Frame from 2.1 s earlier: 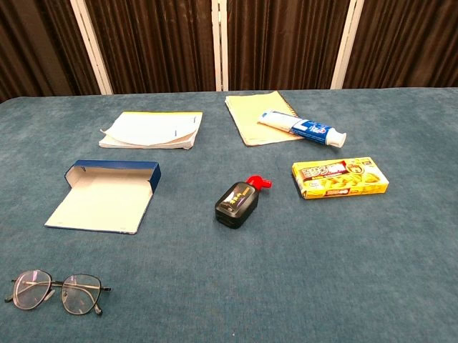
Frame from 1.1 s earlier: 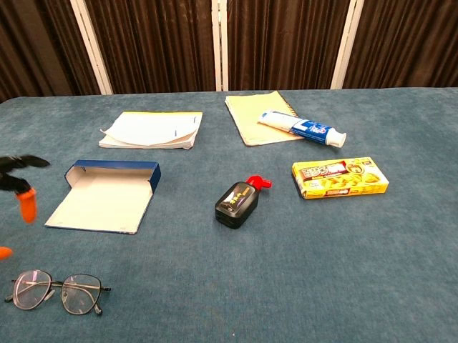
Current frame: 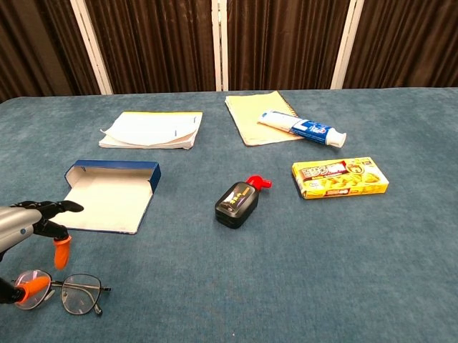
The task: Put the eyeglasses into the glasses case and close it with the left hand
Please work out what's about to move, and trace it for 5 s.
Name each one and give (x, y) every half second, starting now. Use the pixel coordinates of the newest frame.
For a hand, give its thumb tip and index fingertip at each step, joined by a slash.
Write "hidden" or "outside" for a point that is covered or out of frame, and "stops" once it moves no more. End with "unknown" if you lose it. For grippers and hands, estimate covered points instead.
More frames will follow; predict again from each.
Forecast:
wire-rimmed eyeglasses: (58, 292) (58, 292) (56, 295) (64, 262) (82, 204) (94, 182) (103, 179) (110, 182) (113, 182) (115, 179) (116, 178)
left robot hand: (49, 279)/(59, 268) (52, 287)/(62, 276) (55, 293)/(58, 284) (61, 258)/(64, 253) (77, 200)/(80, 197) (91, 180)/(93, 176) (99, 175)/(102, 171) (101, 181)/(121, 135) (110, 181)/(131, 124) (118, 177)/(139, 121) (106, 176)/(129, 117)

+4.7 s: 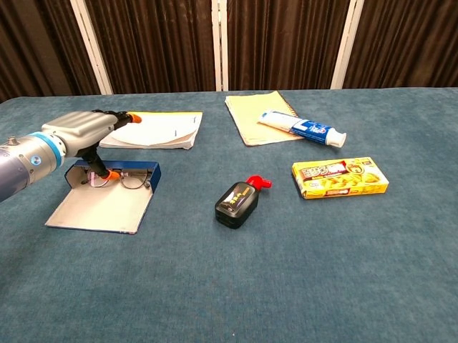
wire-rimmed eyeglasses: (116, 178) (115, 178) (115, 178) (115, 178) (115, 178) (115, 178) (115, 178) (116, 177) (119, 172) (121, 169) (118, 173)
blue glasses case: (106, 195) (106, 195) (106, 195) (106, 195) (106, 195) (106, 195) (106, 195) (106, 193) (113, 186) (118, 179) (115, 179)
left robot hand: (119, 176)/(140, 120) (97, 176)/(122, 115) (81, 209)/(116, 143) (80, 228)/(118, 157) (85, 233)/(123, 162) (88, 234)/(126, 164) (90, 235)/(127, 165) (89, 231)/(124, 165) (91, 218)/(123, 160) (97, 205)/(121, 171) (94, 197)/(108, 185)

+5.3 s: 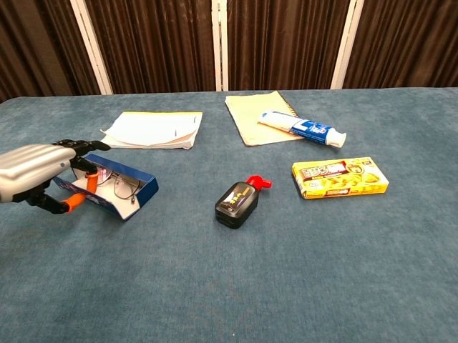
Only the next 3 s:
wire-rimmed eyeglasses: (113, 182) (92, 198) (82, 206) hidden hidden hidden hidden
blue glasses case: (107, 186) (86, 198) (78, 206) (82, 207) stops
left robot hand: (84, 196)/(91, 193) (64, 194)/(71, 192) (66, 198)/(81, 184) (68, 207)/(100, 165) (59, 215)/(103, 153) (71, 221)/(105, 183) (65, 220)/(107, 167)

